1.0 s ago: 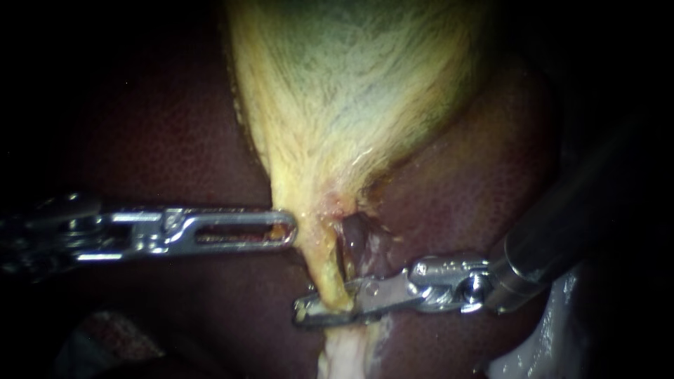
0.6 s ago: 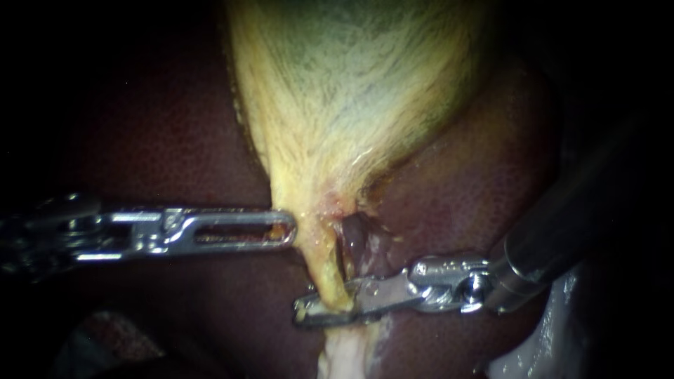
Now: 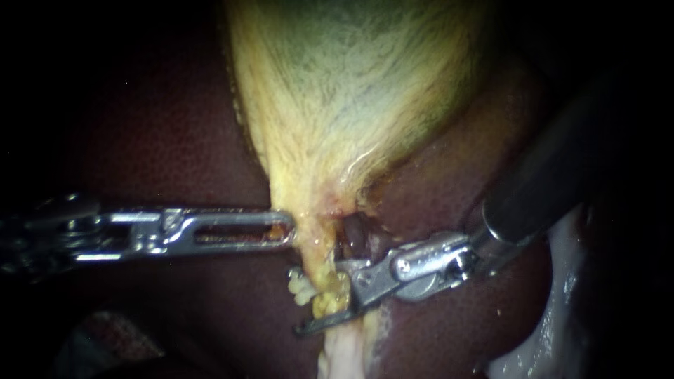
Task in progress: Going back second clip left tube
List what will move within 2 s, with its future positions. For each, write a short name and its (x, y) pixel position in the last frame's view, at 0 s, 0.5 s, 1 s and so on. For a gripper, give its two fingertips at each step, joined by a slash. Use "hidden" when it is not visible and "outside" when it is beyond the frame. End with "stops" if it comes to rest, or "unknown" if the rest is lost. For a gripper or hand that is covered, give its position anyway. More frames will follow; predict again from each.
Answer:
white surgical clip: (315, 286) (321, 298) stops
left gripper: (295, 226)/(292, 233) (293, 226)/(290, 233) (291, 226)/(288, 233) (307, 224)/(304, 230) (324, 221)/(320, 227)
right gripper: (292, 274)/(297, 333) (336, 256)/(312, 323) (371, 242)/(379, 304) (387, 232)/(395, 295) (403, 221)/(412, 285)

